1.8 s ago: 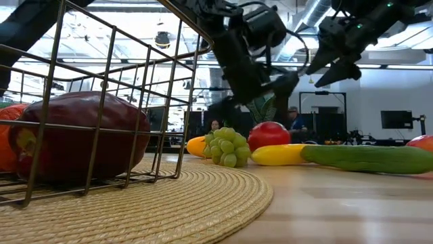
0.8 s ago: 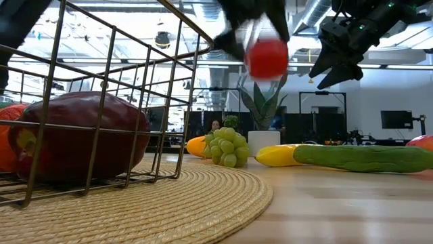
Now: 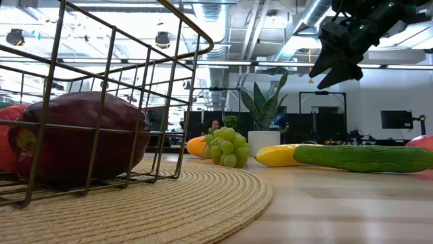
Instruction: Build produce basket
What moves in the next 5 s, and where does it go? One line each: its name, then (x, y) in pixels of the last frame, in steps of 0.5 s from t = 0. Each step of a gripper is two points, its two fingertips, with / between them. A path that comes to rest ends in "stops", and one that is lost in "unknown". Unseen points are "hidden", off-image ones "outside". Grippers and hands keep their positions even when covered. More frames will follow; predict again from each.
round red pomegranate: hidden hidden (28, 0) (13, 30) (1, 85) (0, 111) (0, 115) stops
robot's left gripper: outside outside outside outside outside outside outside outside (148, 14)/outside (220, 60)/(246, 54) (207, 86)/(232, 78)

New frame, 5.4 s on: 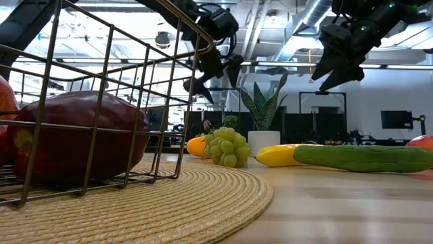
green pear: hidden hidden hidden hidden hidden hidden (234, 111) (229, 65) (223, 2) hidden hidden
robot's left gripper: (213, 102)/(233, 89) (221, 123)/(230, 106) (233, 143)/(238, 126) (225, 146)/(229, 131) (234, 155)/(238, 139) (241, 151)/(243, 138) (243, 127)/(247, 115) (231, 81)/(247, 66) (218, 4)/outside outside outside

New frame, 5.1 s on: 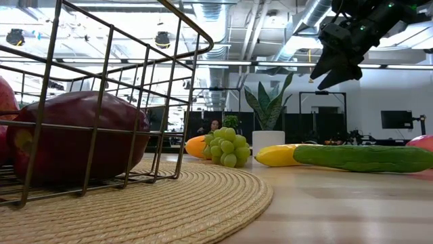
green pear: hidden hidden (35, 3) (23, 85) (21, 108) stops
robot's left gripper: outside outside (33, 42)/outside (36, 42)/outside (54, 17)/outside (209, 35)/(223, 14) (220, 94)/(230, 87) (217, 135)/(223, 133) (217, 144)/(218, 143) stops

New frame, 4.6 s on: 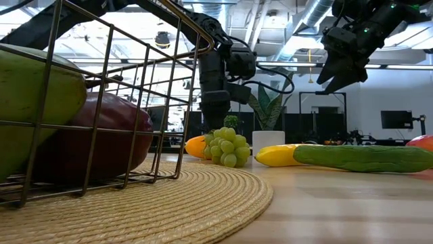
orange mango: (211, 146) (211, 146) (218, 134) (233, 61) hidden hidden hidden hidden hidden (54, 76) (64, 85)
robot's left gripper: (218, 143)/(218, 143) (218, 143)/(218, 143) (223, 132)/(225, 132) (240, 67)/(245, 61) outside outside outside outside (92, 0)/outside (54, 64)/(15, 47) (85, 82)/(50, 70)

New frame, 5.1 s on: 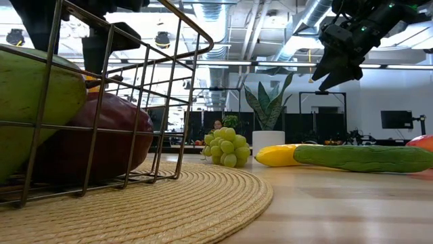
orange mango: (68, 88) (67, 97) stops
red-orange oblong mango: (428, 152) (428, 152) (428, 152) (429, 152) (431, 152) (432, 152) (432, 152) (383, 120) (322, 79) hidden hidden
robot's left gripper: (89, 84)/(49, 70) (127, 27)/outside (219, 8)/outside (219, 5)/outside (204, 19)/outside (197, 25)/(187, 7) (198, 23)/(187, 2) (199, 23)/(187, 1) outside outside outside
robot's right gripper: (313, 79)/(322, 90) (322, 82)/(331, 93) (384, 118)/(401, 121) (397, 141)/(417, 137) (394, 144)/(422, 136) (403, 123)/outside (419, 128)/outside outside (365, 129)/(388, 127) outside outside

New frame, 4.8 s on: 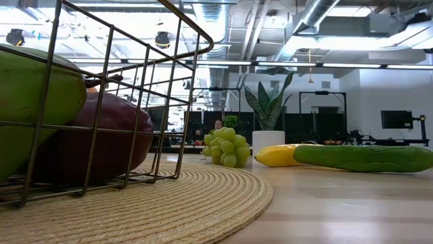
red-orange oblong mango: hidden hidden hidden hidden hidden (85, 3) (102, 23) (127, 53) (139, 67) stops
robot's left gripper: outside outside outside outside outside outside (156, 28)/(96, 14) (155, 40)/(78, 17) (142, 14)/outside outside outside
robot's right gripper: outside outside outside outside outside outside outside outside/(300, 3) (304, 62)/(307, 71) (309, 132)/(299, 133) (317, 159)/(308, 158)

